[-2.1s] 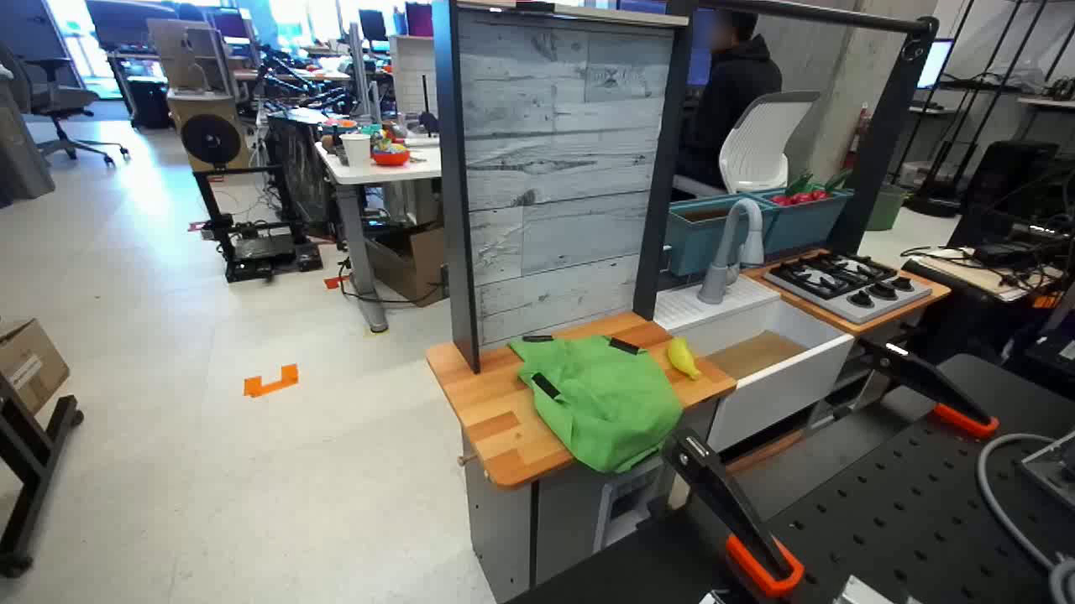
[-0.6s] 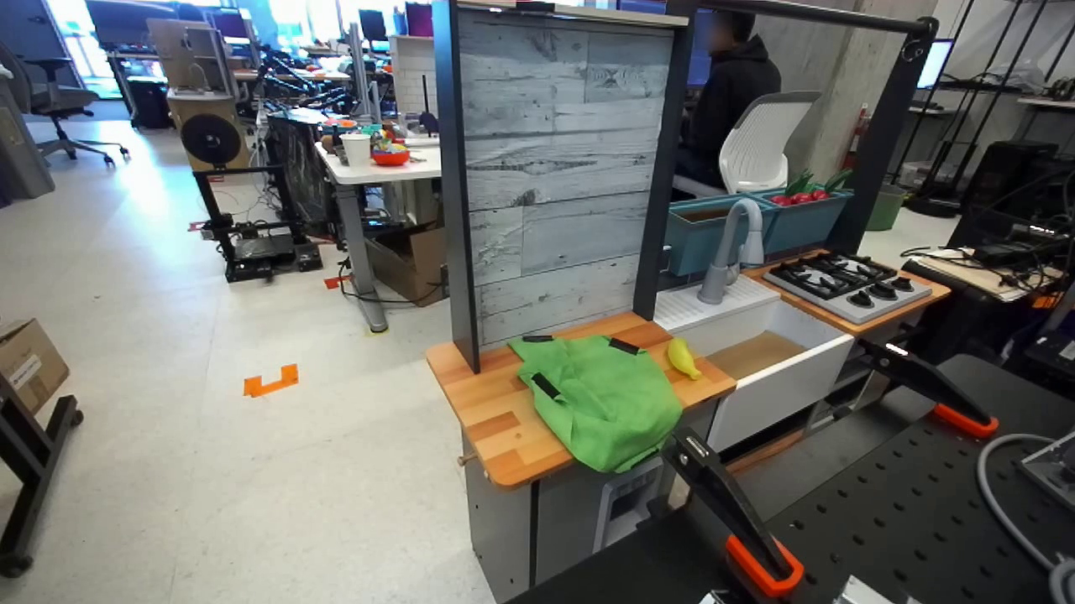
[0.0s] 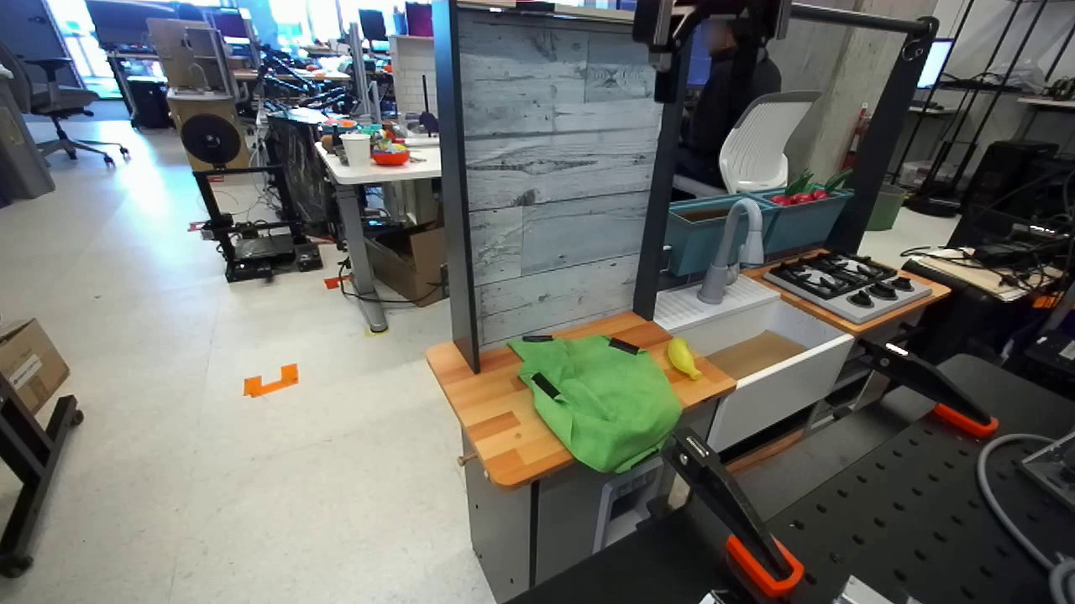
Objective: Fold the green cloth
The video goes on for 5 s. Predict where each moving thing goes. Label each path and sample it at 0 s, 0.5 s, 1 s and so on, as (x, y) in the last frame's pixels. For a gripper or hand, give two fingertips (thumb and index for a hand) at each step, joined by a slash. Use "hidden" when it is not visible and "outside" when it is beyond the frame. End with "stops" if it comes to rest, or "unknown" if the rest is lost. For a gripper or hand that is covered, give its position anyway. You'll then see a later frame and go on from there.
gripper: (737, 93)/(670, 102) (693, 160)/(635, 171) (669, 224)/(617, 236) (671, 267)/(622, 281) (689, 296)/(642, 311) (693, 306)/(646, 322) (693, 306)/(646, 323) (670, 307)/(625, 325) (648, 322)/(609, 345) (650, 324)/(615, 349) (647, 334)/(625, 355)

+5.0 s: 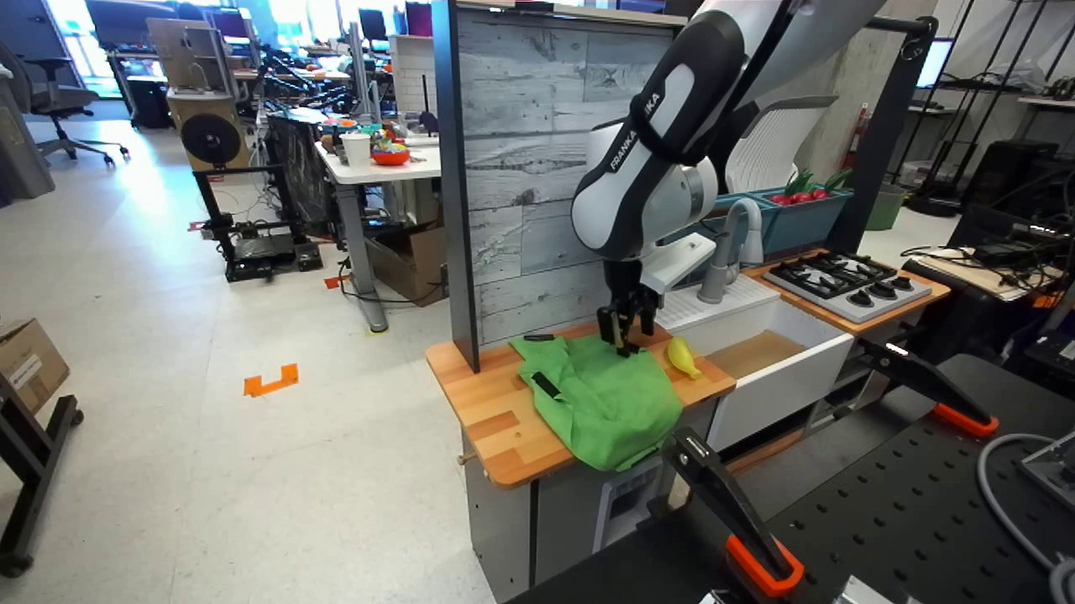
green cloth: (603, 396) (617, 387) (621, 386) (618, 388) (599, 400) (594, 405) (591, 394) (590, 394) (589, 402) (588, 410) (588, 412)
gripper: (647, 334)/(625, 355) (642, 342)/(636, 349) (642, 343)/(640, 346) (634, 347)/(631, 349) (587, 360)/(583, 362) (589, 356)/(586, 358) (598, 333)/(595, 335) (596, 328)/(591, 330) (573, 346)/(569, 348) (560, 355)/(557, 358) (548, 373)/(545, 376)

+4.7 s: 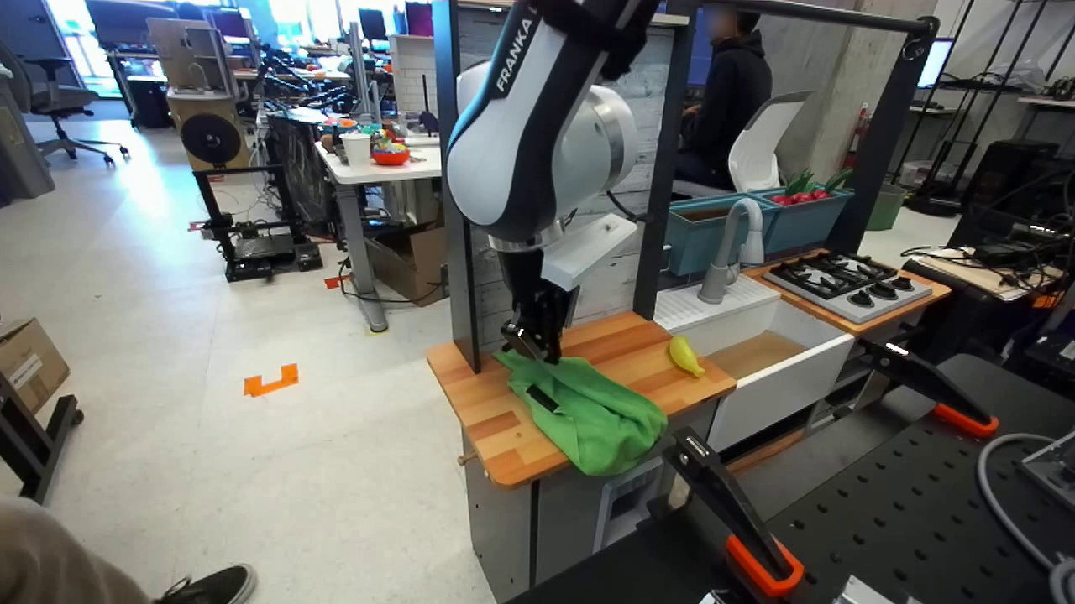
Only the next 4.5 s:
passerby's hand: outside outside (270, 181)/(257, 201) outside outside (784, 171)/(773, 176) outside (995, 151)/(985, 156) (1041, 128)/(1033, 133) outside
gripper: (555, 360)/(552, 363) (547, 377)/(544, 381) (549, 383)/(542, 391) (560, 372)/(537, 401) (571, 366)/(541, 402) (571, 368)/(540, 403) (577, 366)/(541, 399) (584, 345)/(546, 375) (588, 331)/(547, 359) (588, 332)/(548, 360)

